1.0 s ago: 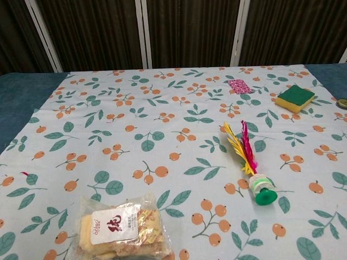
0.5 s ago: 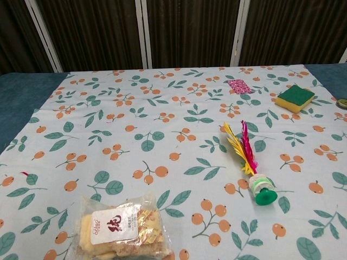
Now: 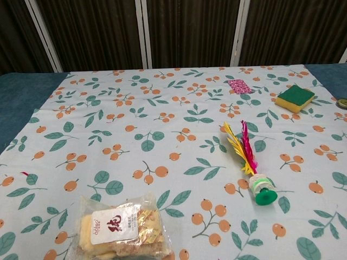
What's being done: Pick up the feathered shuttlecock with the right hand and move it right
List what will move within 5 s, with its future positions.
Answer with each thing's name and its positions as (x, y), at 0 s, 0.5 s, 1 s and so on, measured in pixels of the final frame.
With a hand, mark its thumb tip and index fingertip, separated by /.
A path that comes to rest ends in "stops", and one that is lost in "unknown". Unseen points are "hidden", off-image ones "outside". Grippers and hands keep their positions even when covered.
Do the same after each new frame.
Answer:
feathered shuttlecock: (250, 164) (250, 164) (250, 164) (250, 164) (250, 164) (250, 165) (247, 165) (246, 165) (246, 165) (245, 165) (242, 144)
right robot hand: outside (346, 90)/(324, 53) (303, 121)/(275, 97) (274, 136)/(246, 114) (258, 140)/(232, 119) (250, 146)/(229, 130) (245, 146)/(232, 136) (241, 142)/(232, 135) (239, 140)/(236, 137) (238, 139)/(236, 137) (242, 118)/(239, 116)

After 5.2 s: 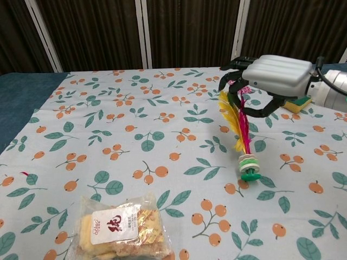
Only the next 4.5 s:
feathered shuttlecock: (241, 135) (268, 94) (291, 80) (307, 81) (312, 83) (318, 87) (324, 95) (327, 101) stops
right robot hand: (243, 110)/(240, 107) (270, 73)/(266, 68) (299, 58)/(294, 54) (315, 64)/(312, 57) (320, 68)/(318, 61) (326, 74)/(324, 67) (332, 81)/(330, 76) (336, 89)/(333, 81) (335, 92)/(327, 75) outside

